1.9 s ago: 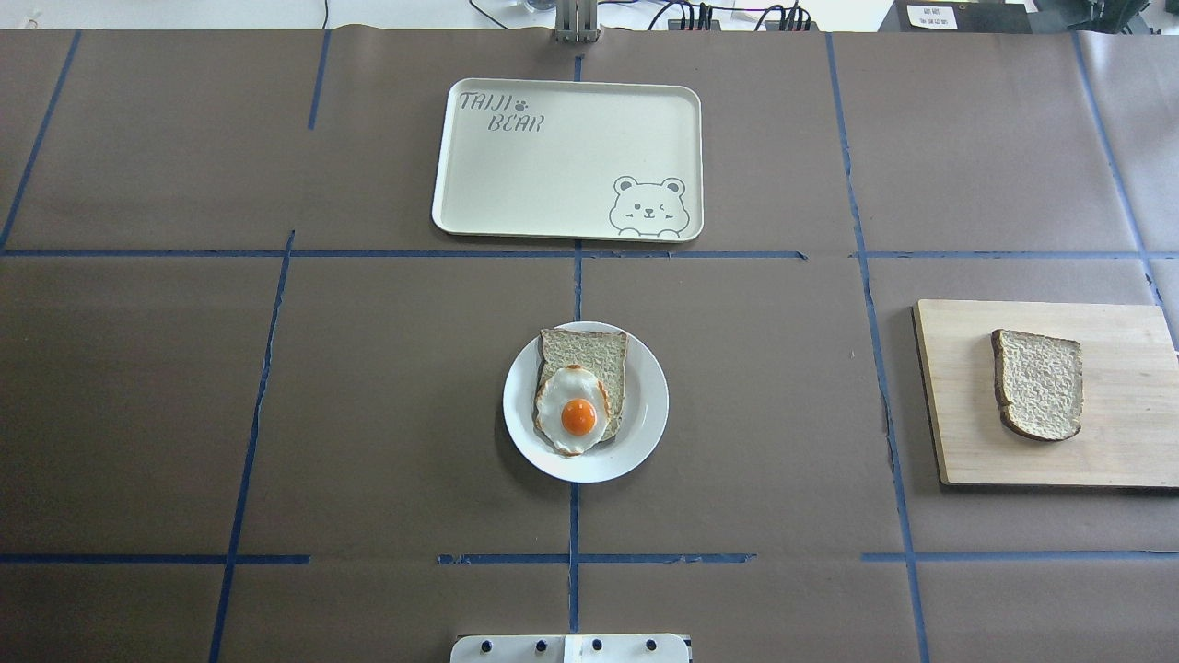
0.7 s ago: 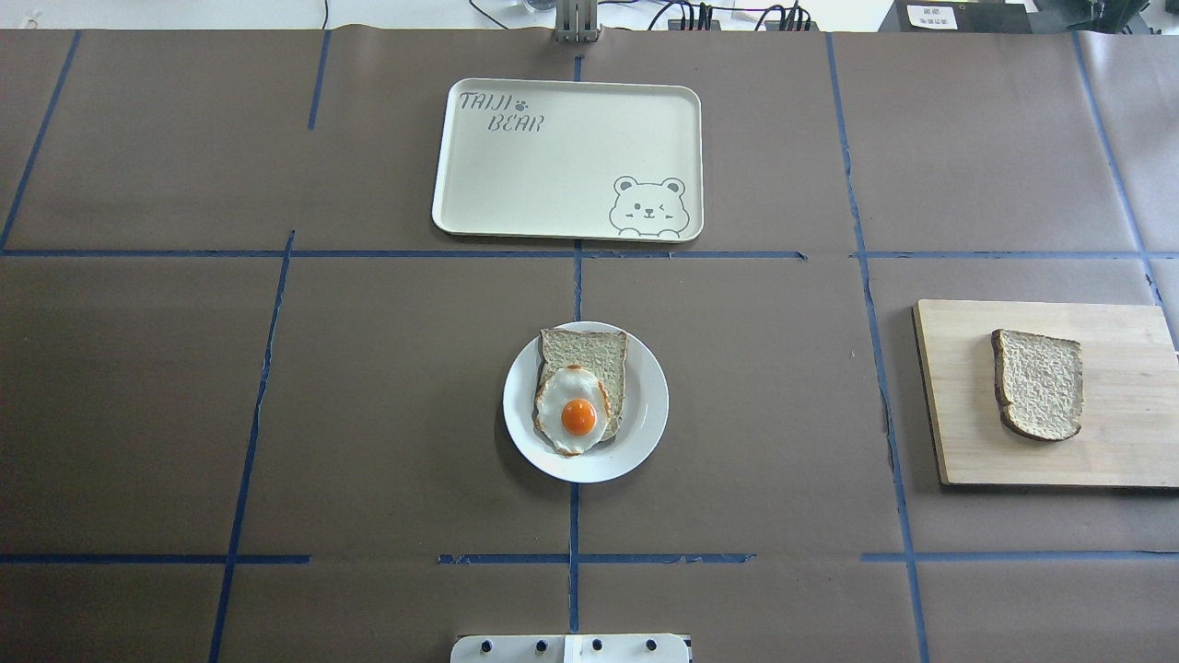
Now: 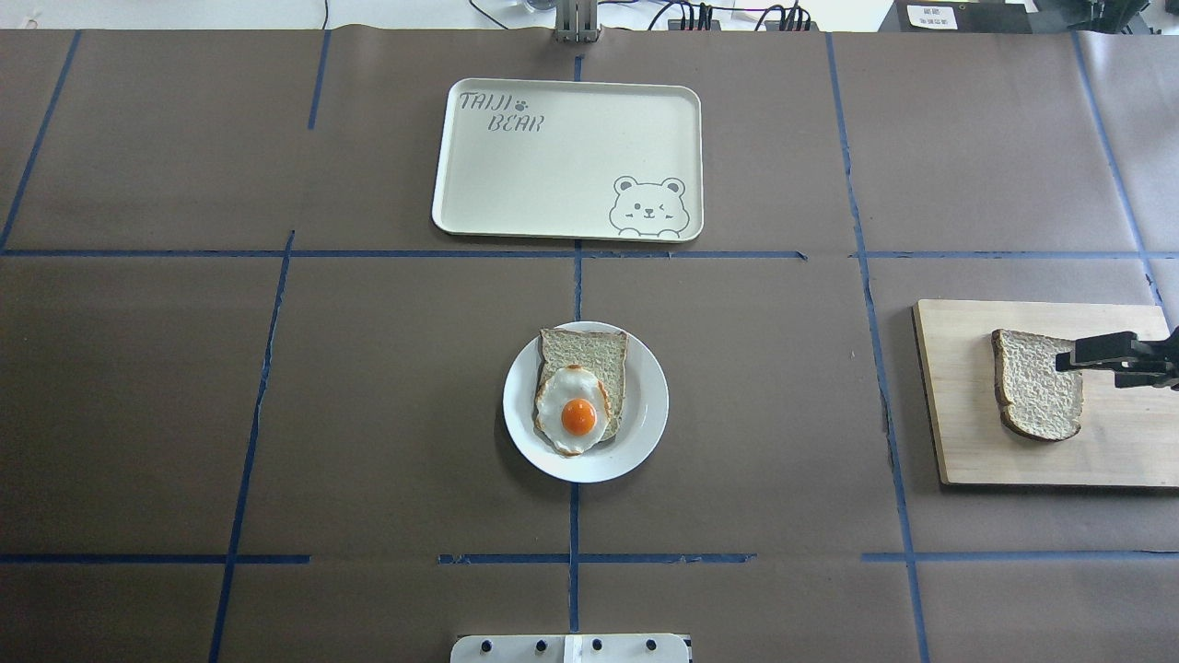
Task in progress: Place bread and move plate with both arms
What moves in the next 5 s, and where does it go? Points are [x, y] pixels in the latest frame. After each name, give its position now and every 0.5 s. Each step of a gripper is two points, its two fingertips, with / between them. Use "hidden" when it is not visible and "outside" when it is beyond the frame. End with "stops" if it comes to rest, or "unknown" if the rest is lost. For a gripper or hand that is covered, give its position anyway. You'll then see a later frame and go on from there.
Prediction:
brown-crusted bread slice: [1039, 383] [1039, 383] [1039, 383] [1035, 382] [1030, 382] [1025, 381] [1011, 382] [991, 379] [909, 334] [800, 308] [645, 315]
robot's right gripper: [1058, 364]/[1115, 378] [1033, 381]/[1082, 394] [1042, 389]/[1086, 401] [1044, 393]/[1085, 404] [1043, 398]/[1081, 408] [1050, 401]/[1069, 407] [1056, 405]/[1058, 405] [1037, 399]/[1039, 399] [987, 360]/[989, 361] [834, 298]/[836, 298] [654, 310]/[656, 311]

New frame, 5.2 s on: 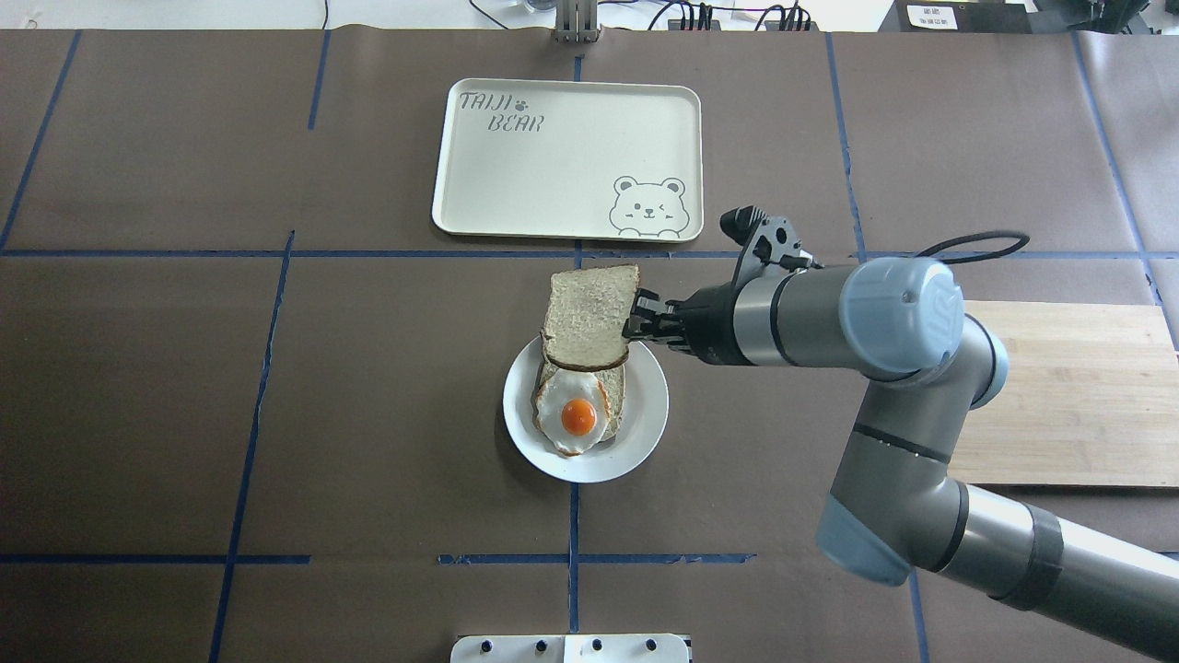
brown-crusted bread slice: [589, 317] [570, 368] [577, 379] stops
robot's left gripper: outside outside outside outside outside outside outside outside [74, 290]/[132, 291] [305, 346]/[359, 330] [445, 397]/[492, 377]
robot's right gripper: [625, 334]/[627, 335] [602, 388]/[604, 389] [612, 395]/[614, 396] [619, 383]/[651, 395] [676, 323]/[742, 338] [814, 272]/[886, 264] [1066, 272]/[1136, 245] outside outside stops

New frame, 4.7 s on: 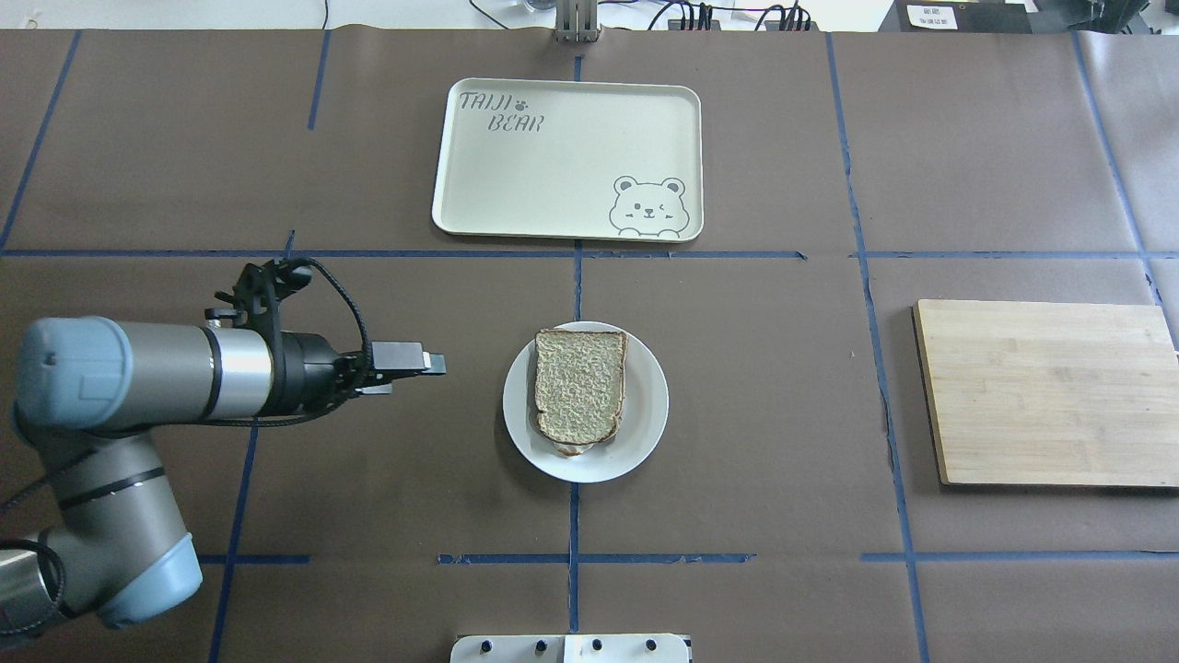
brown-crusted bread slice: [580, 385] [580, 385] [580, 385] [580, 385] [587, 383] [598, 381] [609, 383] [620, 371] [590, 268] [565, 170] [579, 137]
round white plate: [586, 402] [586, 402] [586, 402] [586, 402] [593, 400] [602, 398] [608, 398] [612, 382] [582, 279] [556, 180] [568, 148]
fried egg: [575, 409] [575, 409] [575, 409] [575, 409] [581, 407] [592, 405] [600, 405] [607, 391] [578, 286] [556, 185] [570, 150]
pale bread slice: [580, 385] [580, 385] [580, 385] [580, 385] [587, 383] [596, 381] [604, 381] [610, 366] [576, 264] [547, 169] [561, 140]
robot's left gripper: [389, 378]/[441, 361] [467, 397]/[508, 374] [483, 401]/[522, 380] [501, 419]/[537, 401] [524, 418]/[549, 404] [536, 417]/[548, 410] [543, 415]/[547, 412] [551, 405]/[552, 404] [536, 323]/[537, 322] [508, 209]/[509, 207] [528, 180]/[530, 174]

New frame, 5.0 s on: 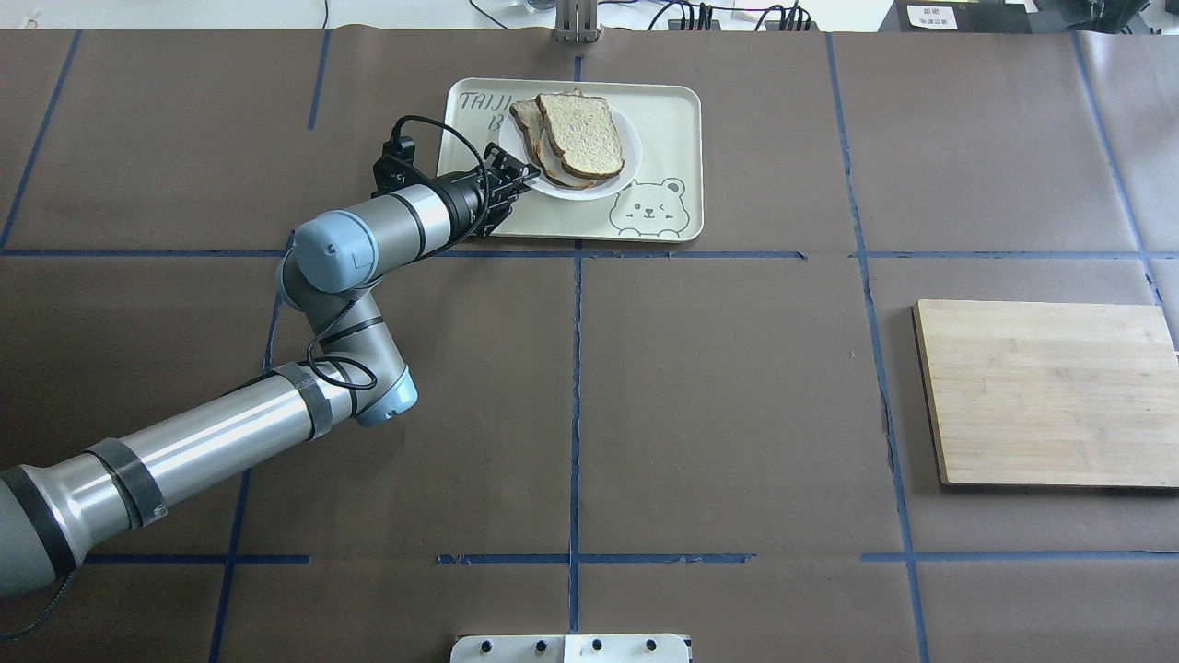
robot's left gripper: [528, 181]/[532, 172] [517, 186]/[537, 143] [471, 208]/[512, 161] [384, 218]/[450, 189] [244, 228]/[321, 237] [9, 233]/[88, 261] outside outside stops

